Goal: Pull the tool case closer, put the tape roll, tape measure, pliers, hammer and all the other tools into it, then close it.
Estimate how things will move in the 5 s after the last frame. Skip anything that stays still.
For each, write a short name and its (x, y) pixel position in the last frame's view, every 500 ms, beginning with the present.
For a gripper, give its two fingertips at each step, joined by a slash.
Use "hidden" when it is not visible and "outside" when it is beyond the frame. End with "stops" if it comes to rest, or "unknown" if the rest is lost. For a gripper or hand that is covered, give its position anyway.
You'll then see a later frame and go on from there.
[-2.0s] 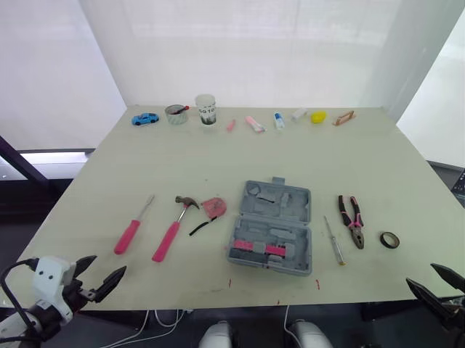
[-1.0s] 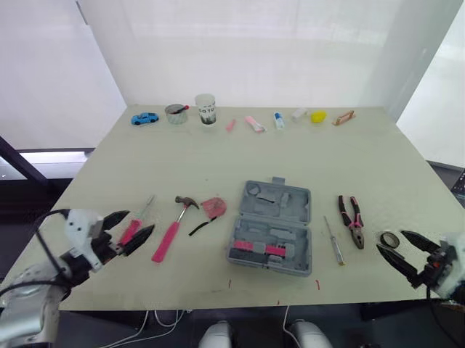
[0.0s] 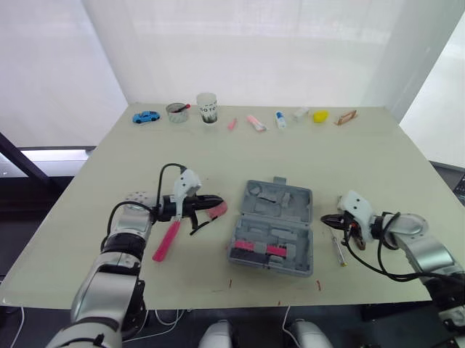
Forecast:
grey tool case: (272, 227) (272, 227) (272, 227) (272, 227) (272, 227) (274, 231) (274, 243) (277, 254) (278, 261) (276, 263) (277, 265)
left gripper: (222, 199)/(223, 202) (231, 207)/(231, 209) (230, 211)/(230, 213) (236, 212)/(236, 215) (243, 213)/(242, 215) (243, 219)/(241, 222) (240, 232)/(239, 235) (241, 244)/(239, 247) (240, 253)/(239, 256) (238, 256)/(237, 259) (238, 258)/(237, 261)
right gripper: (321, 217)/(320, 220) (313, 225)/(312, 228) (306, 224)/(307, 226) (305, 224)/(307, 226) (305, 224)/(307, 226) (307, 229)/(309, 231) (307, 240)/(309, 243) (311, 249)/(312, 251) (312, 254)/(314, 256) (311, 256)/(313, 258) (312, 259)/(313, 261)

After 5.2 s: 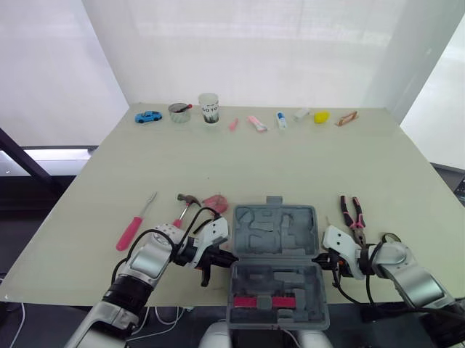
right gripper: (312, 260)/(313, 262) (312, 260)/(313, 262) (312, 260)/(313, 262) (312, 260)/(314, 262) (312, 260)/(314, 262) (312, 260)/(314, 262) (312, 259)/(313, 261) (310, 259)/(312, 261) (309, 260)/(310, 262) (309, 260)/(310, 262) (321, 257)/(322, 260)

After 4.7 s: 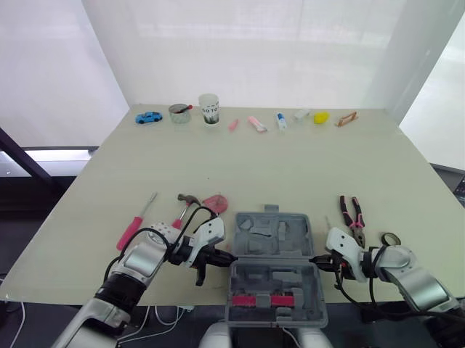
black tape roll: (391, 240) (391, 240) (391, 240) (391, 240) (391, 240) (391, 240) (391, 240) (391, 240) (392, 240) (388, 231) (355, 212)
left gripper: (238, 258)/(236, 260) (225, 258)/(225, 261) (192, 241)/(196, 246) (129, 241)/(153, 254) (110, 248)/(138, 260) (155, 239)/(172, 263) (215, 227)/(218, 265) (243, 223)/(240, 268) (247, 223)/(244, 269) (246, 217)/(244, 263) (236, 202)/(241, 241)
right gripper: (309, 260)/(310, 262) (330, 256)/(330, 258) (361, 243)/(357, 247) (413, 246)/(390, 256) (433, 262)/(405, 272) (423, 257)/(403, 272) (405, 246)/(398, 267) (395, 243)/(395, 266) (392, 242)/(394, 257) (388, 232)/(388, 239) (355, 213)/(355, 219)

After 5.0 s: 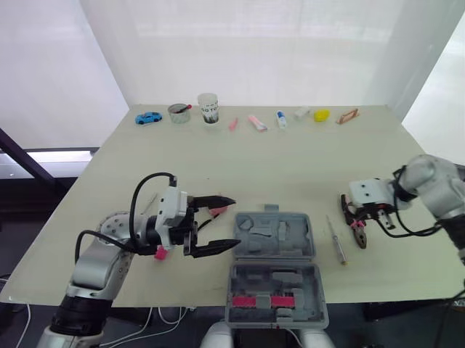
black tape roll: (355, 212) (258, 222) (245, 223) (242, 224) (240, 225) stops
left gripper: (236, 202)/(241, 241) (193, 215)/(209, 244) (173, 221)/(193, 249) (173, 219)/(193, 246) (172, 217)/(193, 243) (171, 218)/(191, 243) (171, 217)/(191, 242) (170, 219)/(190, 244) stops
right gripper: (355, 213)/(355, 219) (257, 223)/(256, 228) (244, 223)/(243, 229) (242, 225)/(241, 230) (240, 225)/(240, 231) stops

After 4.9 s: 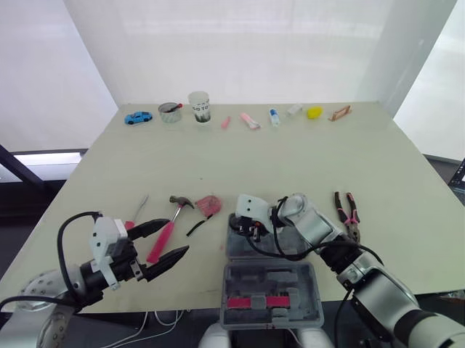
left gripper: (170, 220)/(189, 246) (171, 220)/(190, 246) (174, 222)/(192, 248) (174, 222)/(192, 248) (174, 222)/(192, 248) (173, 221)/(192, 247) (173, 220)/(192, 247) (173, 220)/(192, 246) (173, 220)/(192, 246) (168, 221)/(187, 244) (146, 229)/(169, 247)
right gripper: (237, 226)/(237, 232) (239, 225)/(239, 231) (237, 224)/(237, 231) (236, 223)/(236, 229) (236, 222)/(236, 227) (234, 222)/(234, 227) (233, 221)/(233, 226) (231, 221)/(232, 225) (231, 221)/(232, 225) (243, 209)/(241, 216) (294, 205)/(283, 215)

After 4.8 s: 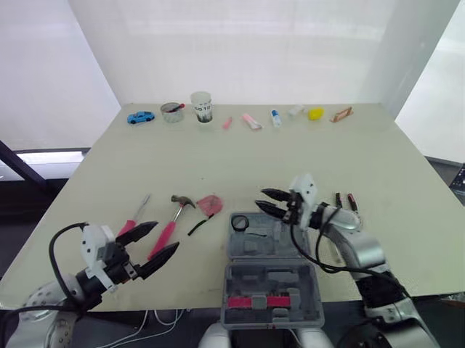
left gripper: (158, 222)/(179, 242) (127, 240)/(152, 253) (106, 252)/(135, 260) (129, 233)/(155, 246) (152, 219)/(174, 235) (176, 219)/(192, 229) (200, 218)/(210, 224) (215, 218)/(221, 220) (217, 216)/(220, 217) (215, 220)/(217, 221) (210, 228)/(212, 230)
right gripper: (261, 191)/(255, 202) (343, 227)/(326, 236) (407, 253)/(382, 263) (401, 241)/(377, 256) (392, 230)/(369, 249) (370, 219)/(352, 242) (349, 209)/(334, 235) (334, 203)/(322, 232) (329, 204)/(317, 234) (324, 205)/(312, 236) (320, 205)/(307, 236)

